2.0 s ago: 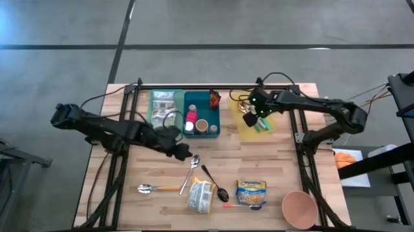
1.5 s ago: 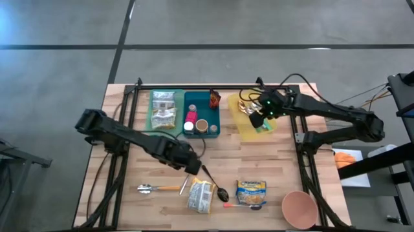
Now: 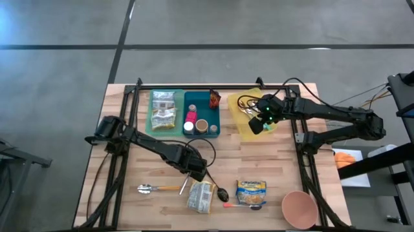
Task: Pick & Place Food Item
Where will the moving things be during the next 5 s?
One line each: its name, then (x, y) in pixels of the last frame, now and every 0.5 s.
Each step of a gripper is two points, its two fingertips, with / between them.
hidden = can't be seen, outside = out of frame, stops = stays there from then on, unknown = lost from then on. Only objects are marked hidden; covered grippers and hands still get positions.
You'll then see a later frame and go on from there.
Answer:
silver metal spoon: (190, 174) (190, 174) (190, 174) (198, 159) (207, 144) (215, 132) (218, 134) (220, 136) (221, 138) (224, 136) (234, 126)
robot's left gripper: (185, 168)/(194, 173) (186, 166)/(194, 171) (188, 167)/(192, 170) (190, 169)/(190, 170) (200, 150)/(201, 150) (217, 127)/(217, 127) (222, 128)/(222, 129) (221, 131)/(221, 132) (222, 133)/(222, 134) (221, 140)/(222, 142) (218, 144)/(220, 147)
robot's right gripper: (249, 123)/(257, 117) (249, 123)/(257, 117) (249, 125)/(256, 119) (249, 126)/(256, 120) (240, 131)/(245, 124) (229, 147)/(228, 139) (217, 149)/(216, 140) (212, 148)/(212, 145) (215, 147)/(215, 147) (216, 148)/(216, 148) (226, 135)/(226, 135)

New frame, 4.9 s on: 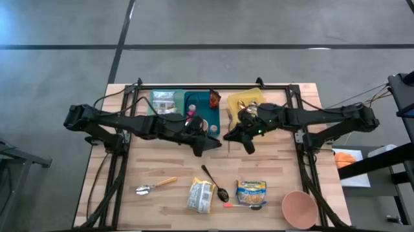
silver metal spoon: (229, 130) (245, 115) (249, 110) (249, 113) (248, 116) stops
robot's left gripper: (220, 142)/(222, 145) (202, 153)/(206, 156) (199, 160)/(203, 164) (199, 160)/(203, 164) (199, 160)/(203, 164) (198, 160)/(202, 164) (198, 160)/(202, 164) (198, 160)/(202, 164) (189, 159)/(193, 164) (186, 164)/(190, 169) (186, 164)/(191, 168)
robot's right gripper: (223, 139)/(223, 139) (244, 118)/(244, 118) (248, 117)/(248, 117) (250, 122)/(250, 121) (251, 123)/(251, 123) (250, 123)/(251, 123) (247, 126)/(254, 120) (245, 134)/(250, 125) (248, 161)/(250, 150) (241, 177)/(241, 167) (241, 187)/(240, 176)

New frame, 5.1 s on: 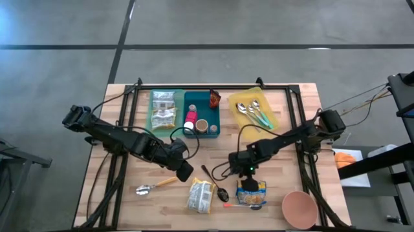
blue noodle packet: (251, 193) (251, 193) (251, 193) (252, 193) (250, 189) (242, 175) (230, 157) (224, 153) stops
robot's left gripper: (186, 164)/(191, 168) (185, 163)/(190, 168) (185, 164)/(190, 169) (185, 165)/(190, 169) (185, 165)/(190, 169) (192, 162)/(198, 164) (211, 159)/(216, 163) (214, 159)/(219, 164) (212, 155)/(222, 164) (214, 153)/(221, 160) (217, 155)/(218, 157)
robot's right gripper: (242, 189)/(240, 178) (236, 191)/(235, 181) (239, 190)/(238, 180) (239, 188)/(239, 182) (238, 185)/(238, 185) (237, 171)/(237, 171) (230, 145)/(230, 145) (226, 145)/(226, 145) stops

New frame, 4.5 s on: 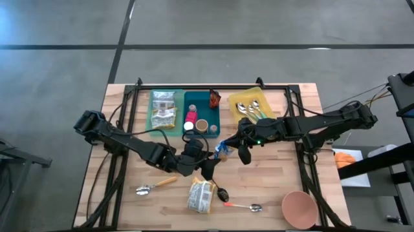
blue noodle packet: (223, 151) (223, 152) (223, 153) (217, 152) (190, 141) (169, 124) (166, 112) (165, 116) (165, 119) stops
robot's left gripper: (214, 153)/(221, 160) (217, 155)/(218, 157) (218, 156)/(218, 156) (213, 153)/(213, 153) (190, 141)/(190, 141) (167, 123)/(167, 123) (165, 107)/(165, 107) (168, 121)/(168, 121) (164, 129)/(164, 129) (164, 132)/(172, 132) (166, 127)/(174, 128)
robot's right gripper: (224, 143)/(224, 143) (224, 145)/(224, 145) (224, 145)/(224, 144) (224, 151)/(225, 141) (229, 158)/(229, 145) (231, 160)/(232, 148) (232, 161)/(232, 149) (234, 167)/(233, 154) stops

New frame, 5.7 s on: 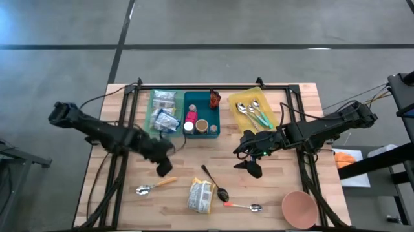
wooden-handled spoon: (156, 186) (156, 186) (156, 186) (156, 186) (162, 184) (168, 182) (184, 177) (212, 168) (210, 171) stops
robot's left gripper: (169, 159)/(173, 165) (157, 179)/(159, 188) (156, 182)/(157, 190) (155, 181)/(156, 190) (155, 187)/(155, 188) (160, 189)/(160, 190) (188, 176)/(189, 177) (212, 170)/(212, 171) (214, 170)/(214, 170) (212, 174)/(212, 175) (212, 176)/(212, 177)
robot's right gripper: (234, 167)/(233, 154) (235, 167)/(234, 154) (235, 167)/(235, 154) (235, 167)/(235, 154) (235, 167)/(235, 155) (234, 166)/(235, 154) (232, 167)/(231, 153) (236, 162)/(232, 149) (230, 166)/(224, 156) (227, 167)/(224, 162) (226, 164)/(224, 160)

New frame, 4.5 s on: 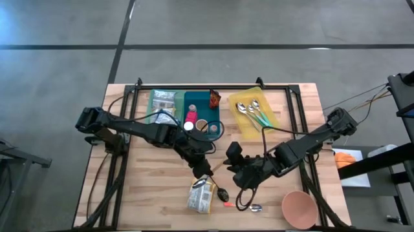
wooden-handled spoon: (209, 174) (209, 175) (209, 175) (211, 174) (216, 170) (235, 149) (257, 123) (256, 123) stops
robot's left gripper: (212, 174)/(212, 175) (212, 176)/(212, 177) (212, 176)/(212, 177) (212, 175)/(213, 176) (213, 170)/(215, 173) (207, 137)/(210, 140) (200, 136)/(203, 140) stops
robot's right gripper: (227, 167)/(224, 162) (226, 164)/(224, 160) (225, 160)/(225, 160) (225, 160)/(225, 159) (231, 161)/(231, 160) (241, 152)/(241, 151) (258, 121)/(258, 120) (259, 122)/(260, 122) (257, 125)/(258, 124) (257, 126)/(258, 125) (256, 128)/(257, 127)

